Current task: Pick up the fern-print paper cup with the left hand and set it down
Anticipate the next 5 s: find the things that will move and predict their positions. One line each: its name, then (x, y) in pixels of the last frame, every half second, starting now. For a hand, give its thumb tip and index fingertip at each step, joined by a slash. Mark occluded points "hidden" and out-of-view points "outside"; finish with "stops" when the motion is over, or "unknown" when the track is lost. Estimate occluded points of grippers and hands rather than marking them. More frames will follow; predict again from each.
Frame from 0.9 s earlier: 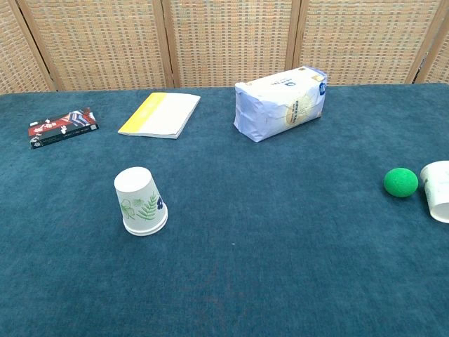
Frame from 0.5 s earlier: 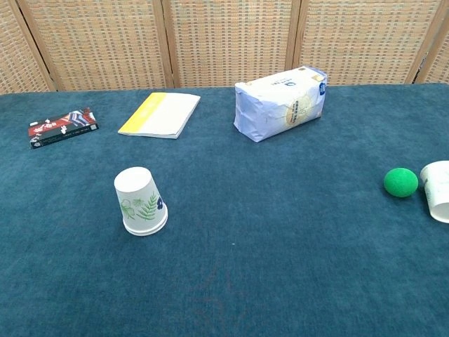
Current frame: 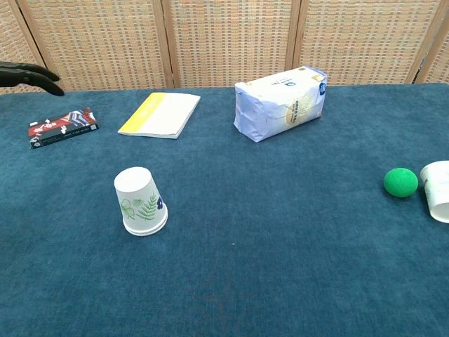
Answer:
fern-print paper cup: (140, 199) (140, 199) (140, 199) (140, 199) (139, 199) (138, 185) (134, 168) (127, 168) (111, 161) (86, 127) (76, 169)
fern-print paper cup: (141, 203) (141, 203) (141, 203) (141, 203) (140, 202) (139, 188) (136, 172) (131, 178) (129, 196) (128, 214) (131, 214)
left robot hand: (0, 137)/(62, 95) (82, 177)/(125, 137) (114, 194)/(145, 160) (117, 194)/(144, 165) (119, 193)/(142, 166) (116, 178)/(140, 150) (110, 159)/(134, 130) (103, 158)/(128, 130) (86, 150)/(110, 123) (55, 114)/(78, 86) (48, 159)/(72, 132)

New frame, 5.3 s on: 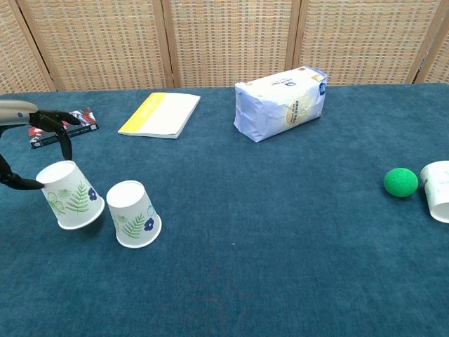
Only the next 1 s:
fern-print paper cup: (70, 195) (81, 209) (81, 209)
left robot hand: (44, 185)/(68, 159) (46, 173)/(87, 112) outside

